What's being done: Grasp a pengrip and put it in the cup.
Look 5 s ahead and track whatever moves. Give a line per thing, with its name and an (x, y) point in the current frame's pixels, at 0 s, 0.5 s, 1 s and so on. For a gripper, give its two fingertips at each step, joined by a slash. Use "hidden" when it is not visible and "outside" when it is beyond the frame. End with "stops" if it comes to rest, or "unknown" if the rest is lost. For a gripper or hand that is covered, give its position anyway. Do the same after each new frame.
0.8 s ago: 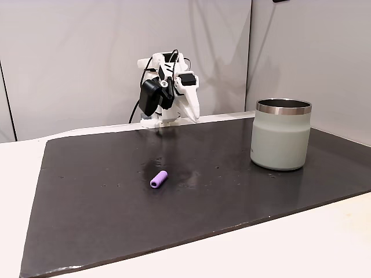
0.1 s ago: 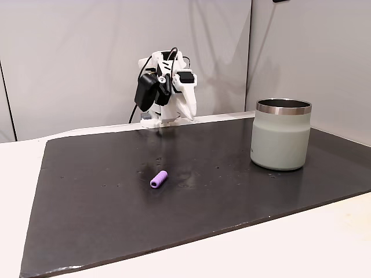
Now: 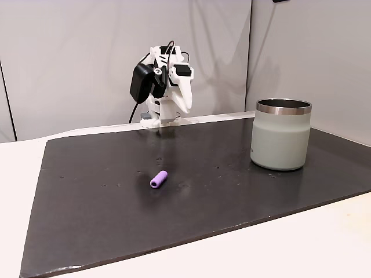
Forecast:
purple pen grip: (159, 179) (159, 179) (159, 179) (159, 179) (159, 179) (159, 179) (158, 179) (157, 178) (155, 140) (217, 84) (250, 84)
white robot gripper: (187, 112)/(190, 109) (176, 108)/(178, 106) (165, 108)/(168, 107) (158, 124)/(164, 124) (145, 140)/(160, 140) (146, 163)/(170, 163) (152, 175)/(172, 176) (152, 179)/(162, 180) (152, 140)/(162, 142) (213, 85)/(224, 83) (245, 85)/(256, 83)

